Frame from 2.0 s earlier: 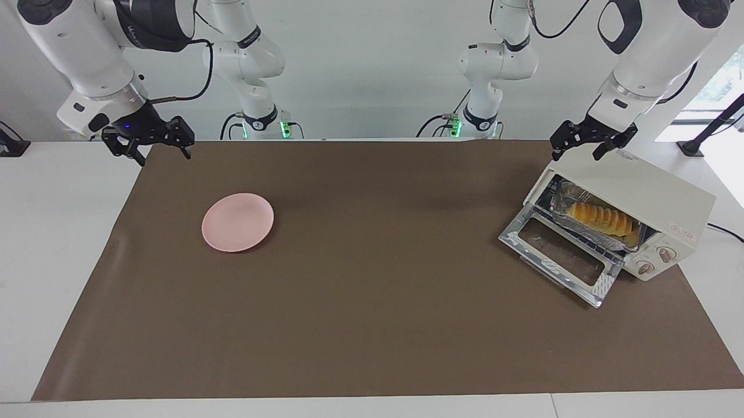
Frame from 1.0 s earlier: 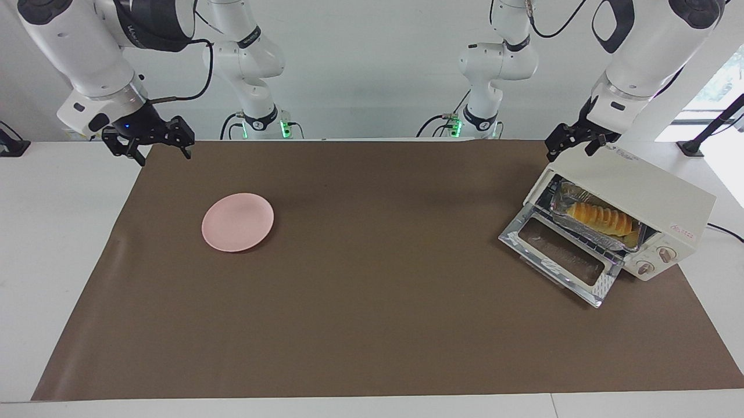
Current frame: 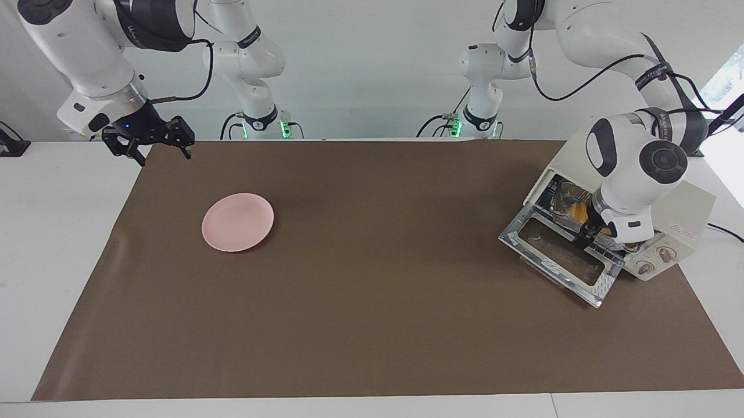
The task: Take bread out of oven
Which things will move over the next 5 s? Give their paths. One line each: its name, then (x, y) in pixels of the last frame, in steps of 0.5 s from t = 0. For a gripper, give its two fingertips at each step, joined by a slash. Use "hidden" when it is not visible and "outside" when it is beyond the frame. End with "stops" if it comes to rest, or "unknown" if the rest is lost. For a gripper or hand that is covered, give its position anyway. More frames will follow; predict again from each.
foil tray: (596, 216) (596, 216) (591, 223) (539, 239) (441, 239) (405, 236) (389, 235) stops
yellow ridged bread: (602, 218) (602, 218) (598, 225) (543, 243) (441, 245) (407, 244) (392, 243) stops
robot's left gripper: (580, 243)/(597, 216) (569, 248)/(586, 223) (571, 244)/(575, 237) (519, 253)/(519, 253) (385, 232)/(385, 232) (366, 227)/(367, 227) (404, 231)/(427, 225) (580, 185)/(613, 179) (570, 156)/(607, 153) (568, 152)/(604, 150) (563, 157)/(600, 155)
robot's right gripper: (144, 162)/(187, 156) (144, 162)/(187, 156) (144, 162)/(187, 156) (144, 162)/(187, 156) (140, 162)/(183, 156) (139, 161)/(182, 156) (140, 161)/(182, 157) (193, 169)/(235, 167) (269, 213)/(307, 212) (315, 235)/(351, 235) (344, 249)/(378, 250)

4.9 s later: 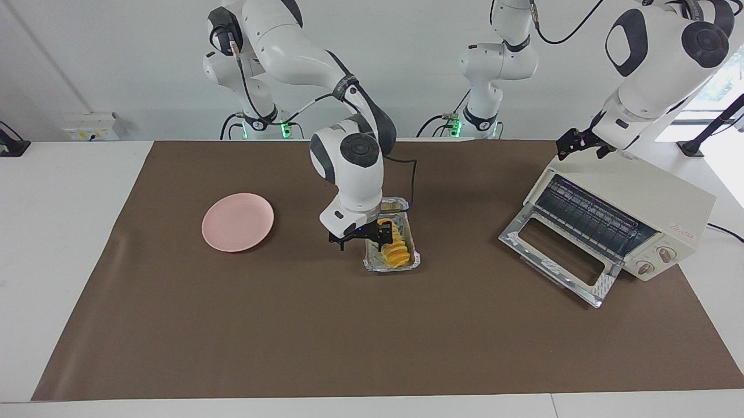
foil tray: (389, 235) (389, 235) (389, 235) (392, 236) (384, 242) (320, 259) (239, 285) (236, 300) stops
yellow ridged bread: (392, 243) (392, 243) (392, 243) (394, 244) (385, 250) (323, 268) (245, 294) (243, 309) stops
robot's right gripper: (343, 249)/(377, 250) (343, 255)/(375, 254) (347, 253)/(373, 251) (373, 248)/(374, 248) (369, 245)/(369, 245) (285, 268)/(286, 268) (208, 297)/(209, 297) (210, 309)/(210, 309) (204, 309)/(217, 309) (203, 302)/(242, 298) (215, 307)/(253, 303)

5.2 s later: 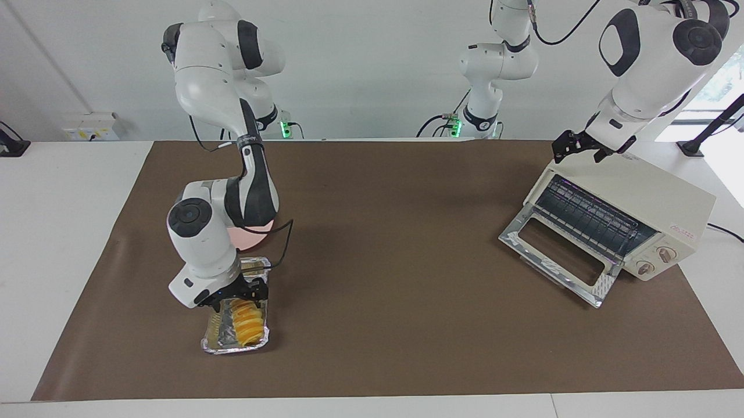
yellow ridged bread: (246, 312) (246, 312) (243, 313) (237, 313) (229, 277) (235, 231) (244, 222) (248, 223) stops
robot's right gripper: (219, 309)/(256, 305) (221, 311)/(258, 307) (227, 313)/(251, 310) (230, 309)/(236, 308) (223, 269)/(228, 269) (229, 220)/(233, 220) (242, 218)/(246, 218) (245, 219)/(248, 218) (239, 218)/(254, 217) (224, 207)/(257, 205) (203, 187)/(240, 184)

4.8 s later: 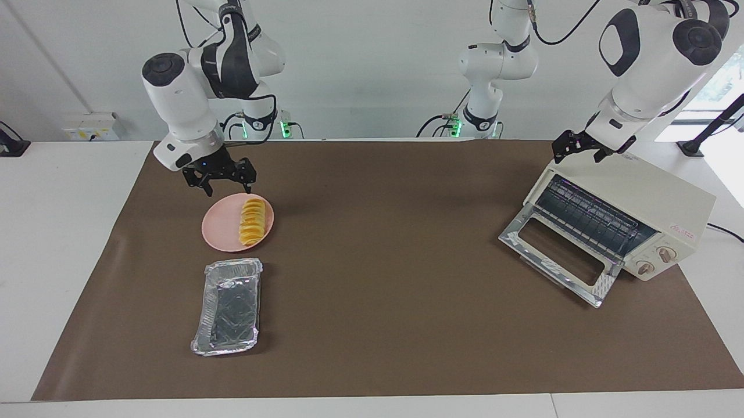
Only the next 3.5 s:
robot's right gripper: (211, 194)/(247, 191) (180, 180)/(219, 175) (166, 155)/(207, 149) (156, 154)/(199, 148) (152, 152)/(195, 147) stops

